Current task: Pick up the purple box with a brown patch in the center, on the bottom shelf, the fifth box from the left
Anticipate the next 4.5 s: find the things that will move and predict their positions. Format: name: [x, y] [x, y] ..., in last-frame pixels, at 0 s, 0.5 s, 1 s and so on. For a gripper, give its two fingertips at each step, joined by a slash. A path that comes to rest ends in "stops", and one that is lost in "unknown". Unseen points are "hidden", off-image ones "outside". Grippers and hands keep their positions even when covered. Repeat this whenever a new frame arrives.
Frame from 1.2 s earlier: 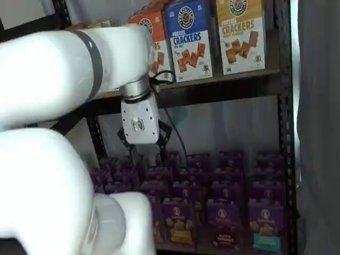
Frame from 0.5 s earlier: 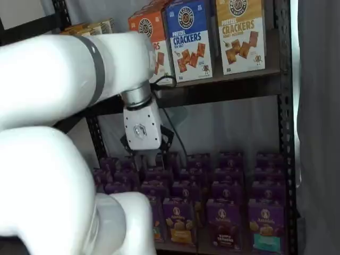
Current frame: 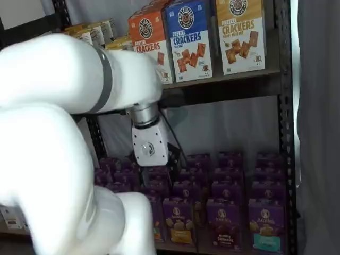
gripper: [148, 181]/[173, 180] [156, 189]/[181, 189] [163, 195]/[187, 195] [169, 201]/[193, 201] [176, 206]/[199, 206] [181, 209]/[203, 210] [187, 209]/[209, 210] [193, 210]/[215, 211] [199, 213]/[220, 213] [203, 210]/[224, 211]

